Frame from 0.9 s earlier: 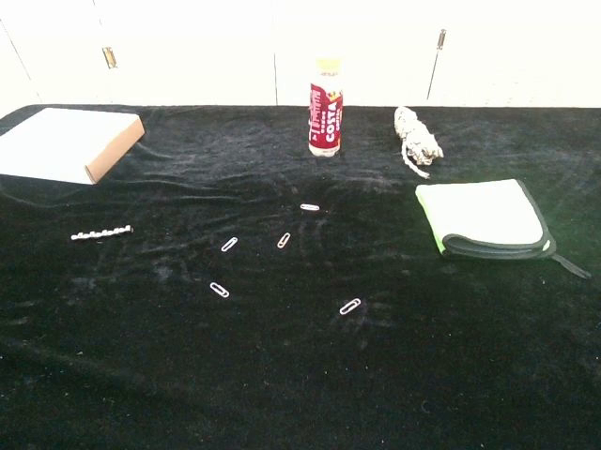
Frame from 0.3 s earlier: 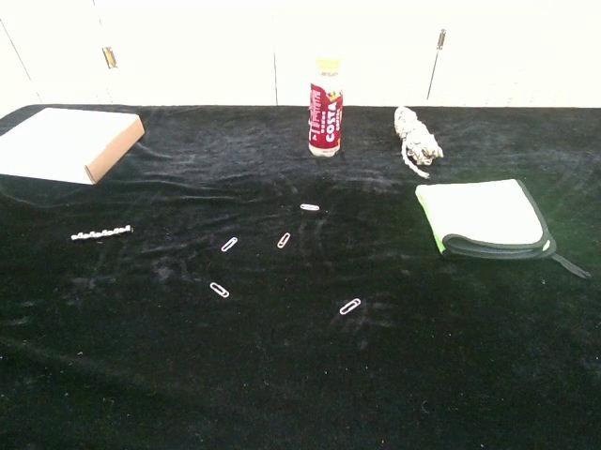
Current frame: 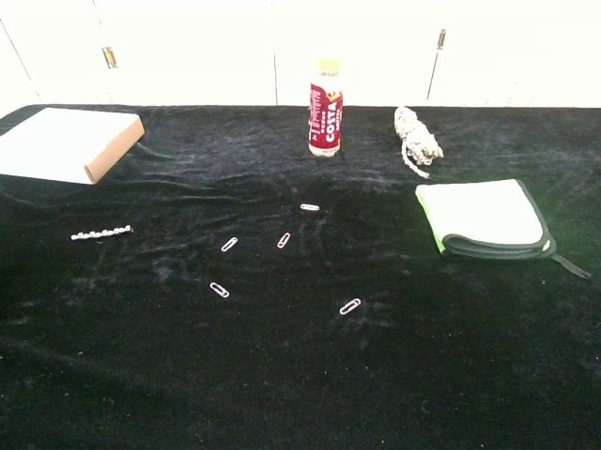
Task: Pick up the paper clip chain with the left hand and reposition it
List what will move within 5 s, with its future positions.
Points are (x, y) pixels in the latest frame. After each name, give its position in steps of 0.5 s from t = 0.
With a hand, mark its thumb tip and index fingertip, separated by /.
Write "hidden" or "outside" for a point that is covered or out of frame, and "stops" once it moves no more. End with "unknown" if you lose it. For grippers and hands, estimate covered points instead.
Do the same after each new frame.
silver magnetic bead chain: (101, 233) (101, 233) (101, 233) (101, 233) (101, 233) (101, 233) (100, 232) (91, 226) (76, 217) (73, 205) (102, 197)
left robot hand: outside (62, 230)/(67, 202) (91, 233)/(93, 209) (96, 237)/(96, 220) (95, 240)/(95, 228) (93, 240)/(92, 231) (91, 239)/(87, 231) (82, 232)/(76, 224) (67, 218)/(62, 211) (65, 204)/(59, 197) (93, 195)/(87, 187)

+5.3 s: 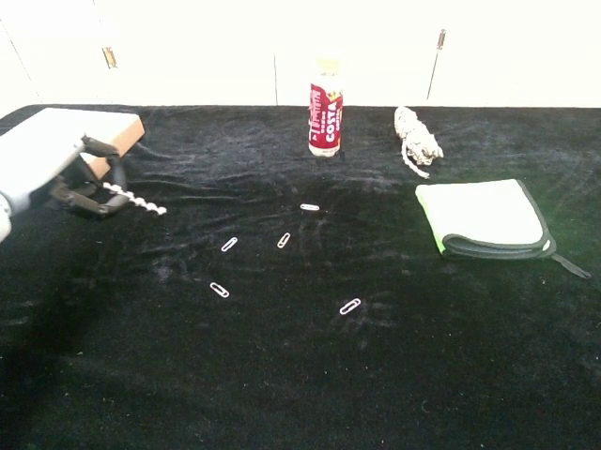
silver magnetic bead chain: (134, 199) (188, 218) (215, 227) (208, 225) (205, 226) (203, 253) (197, 266) (194, 269) (157, 234) (107, 230) (114, 269)
metal paper clip: (229, 245) (229, 245) (229, 244) (228, 238) (227, 238) (226, 264) (222, 278) (219, 281) (185, 246) (135, 241) (116, 246)
metal paper clip: (219, 290) (219, 290) (219, 290) (219, 290) (219, 290) (219, 290) (219, 290) (217, 288) (183, 251) (134, 246) (126, 248)
left robot hand: (126, 197)/(120, 188) (180, 215)/(176, 206) (207, 223)/(204, 215) (202, 223)/(199, 215) (197, 223)/(193, 214) (194, 250)/(191, 241) (190, 264)/(186, 256) (188, 268)/(184, 260) (146, 233)/(143, 222) (99, 227)/(93, 218) (72, 249)/(74, 155)

